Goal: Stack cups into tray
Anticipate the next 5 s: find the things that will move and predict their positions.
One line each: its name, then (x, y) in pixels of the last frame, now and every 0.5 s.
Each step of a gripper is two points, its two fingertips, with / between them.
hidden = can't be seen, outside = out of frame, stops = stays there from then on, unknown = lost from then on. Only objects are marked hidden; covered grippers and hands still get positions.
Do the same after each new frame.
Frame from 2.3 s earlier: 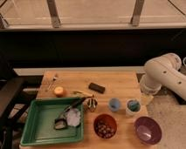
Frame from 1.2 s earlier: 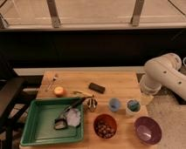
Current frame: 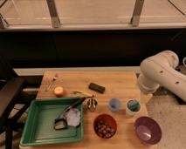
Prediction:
shiny metal cup: (92, 105) (92, 105) (92, 105) (92, 105) (92, 105) (92, 105) (94, 105) (97, 102) (104, 92) (110, 88) (115, 90)
robot's right gripper: (142, 105)/(136, 87) (127, 103)/(117, 86) (111, 110)/(98, 96) (104, 115)/(91, 102) (102, 114)/(91, 102) (101, 114)/(90, 103) (101, 114)/(94, 106) (99, 107)/(98, 106) (104, 97)/(103, 96) (116, 88)/(115, 87) (118, 93)/(117, 92)

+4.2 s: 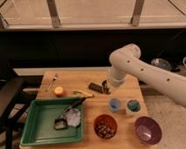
shiny metal cup: (107, 87) (112, 89) (117, 90) (119, 96) (117, 98) (116, 100) (115, 103) (115, 105) stops
robot's right gripper: (109, 92)/(109, 91) (116, 89)/(116, 88) (118, 94)/(118, 93) (120, 100)/(120, 99) (119, 103)/(118, 102) (117, 106)/(116, 103) (119, 113)/(113, 101) (120, 116)/(112, 101) (119, 117)/(111, 102) (121, 118)/(113, 103) (121, 119)/(114, 104)

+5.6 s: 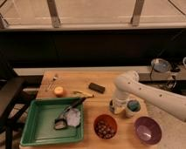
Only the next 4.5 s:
shiny metal cup: (115, 106) (114, 100) (100, 94) (78, 95) (70, 97) (68, 97) (55, 95) (46, 101) (42, 108) (47, 113)
blue plastic cup: (115, 107) (114, 102) (101, 96) (79, 97) (70, 99) (68, 99) (56, 97) (47, 103) (43, 110) (49, 116)
robot's right gripper: (116, 115)/(113, 109) (115, 107)/(114, 106) (103, 101)/(102, 100) (83, 101)/(82, 100) (74, 103)/(73, 102) (74, 103)/(73, 102) (61, 101)/(60, 100) (48, 106)/(46, 105) (55, 116)/(40, 111) (58, 118)/(37, 111)

